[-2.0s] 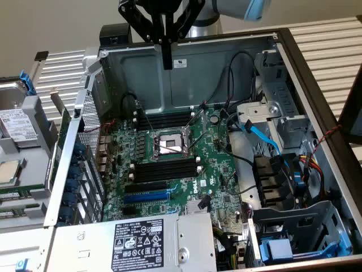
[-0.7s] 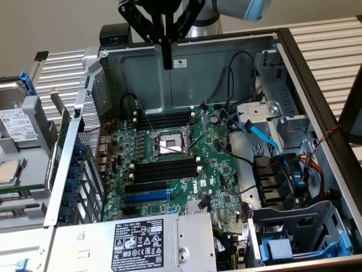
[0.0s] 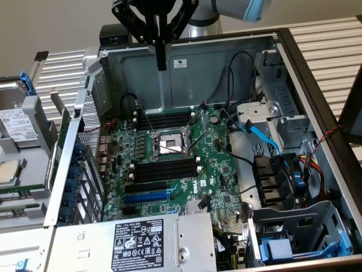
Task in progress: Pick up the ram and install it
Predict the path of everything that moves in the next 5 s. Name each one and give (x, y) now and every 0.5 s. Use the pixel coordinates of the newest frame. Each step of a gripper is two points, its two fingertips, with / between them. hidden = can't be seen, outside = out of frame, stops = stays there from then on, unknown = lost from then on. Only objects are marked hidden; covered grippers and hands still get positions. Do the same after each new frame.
black robot gripper: (160, 70)/(164, 70) (148, 73)/(152, 73) (134, 75)/(139, 75) (121, 79)/(125, 78) (107, 82)/(111, 81) (92, 85)/(96, 84) (78, 88)/(82, 87) (63, 92)/(68, 91) (49, 95)/(53, 94) (34, 99)/(38, 98) outside

